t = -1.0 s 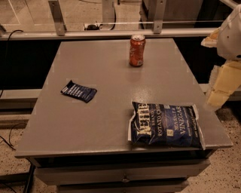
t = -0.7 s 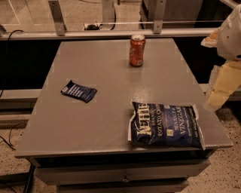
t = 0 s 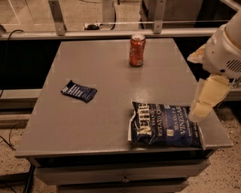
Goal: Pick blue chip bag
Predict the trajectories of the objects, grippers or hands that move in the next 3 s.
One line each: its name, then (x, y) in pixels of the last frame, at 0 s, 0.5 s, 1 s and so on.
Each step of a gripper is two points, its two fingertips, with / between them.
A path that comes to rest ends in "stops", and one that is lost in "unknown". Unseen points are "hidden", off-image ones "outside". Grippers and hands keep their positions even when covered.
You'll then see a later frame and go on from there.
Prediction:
blue chip bag: (166, 125) (166, 125) (166, 125) (165, 122) (165, 119) (164, 110) (162, 88)
robot gripper: (194, 119)/(188, 59) (177, 135)/(174, 79) (169, 147)/(168, 95) (164, 137)/(166, 101) (160, 128)/(163, 108) (157, 114)/(160, 105) (154, 92)/(158, 84)

